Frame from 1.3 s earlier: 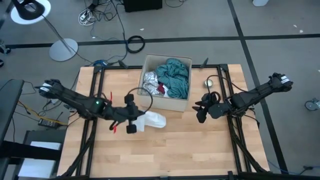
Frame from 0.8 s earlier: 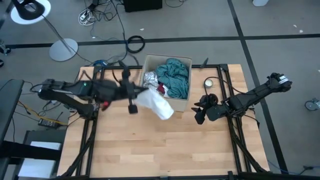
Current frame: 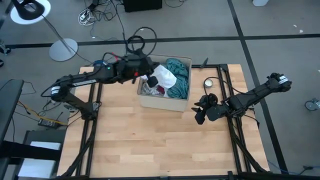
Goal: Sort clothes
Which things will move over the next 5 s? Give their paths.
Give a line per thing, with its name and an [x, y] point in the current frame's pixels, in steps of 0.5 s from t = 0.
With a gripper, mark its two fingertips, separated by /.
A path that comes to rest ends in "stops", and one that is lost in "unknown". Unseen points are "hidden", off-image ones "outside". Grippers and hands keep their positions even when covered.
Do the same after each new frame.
white cloth: [160, 76] [157, 78] [155, 78] [154, 78] [153, 77] [157, 77] [160, 77] [164, 77] stops
robot's left gripper: [158, 62]/[159, 63] [155, 60]/[157, 64] [131, 80]/[132, 84] [134, 101]/[134, 104] [133, 108]/[134, 111] [133, 109]/[133, 112] [133, 109]/[133, 112] [133, 107]/[133, 110] [132, 101]/[132, 105] [125, 99]/[126, 103] [126, 105]/[126, 109]
robot's right gripper: [192, 108]/[195, 104] [192, 108]/[195, 104] [189, 112]/[191, 108] [180, 98]/[182, 93] [154, 78]/[156, 73] [160, 79]/[162, 77] [164, 77]/[167, 75] [176, 79]/[178, 75] [192, 93]/[193, 89] [196, 100]/[197, 96] [198, 107]/[198, 104]

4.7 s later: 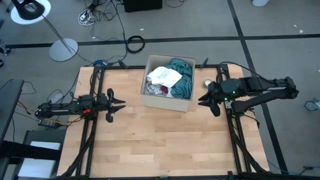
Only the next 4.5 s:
robot's right gripper: [199, 104]/[199, 100] [195, 109]/[195, 105] [194, 111]/[194, 107] [194, 112]/[193, 109] stops

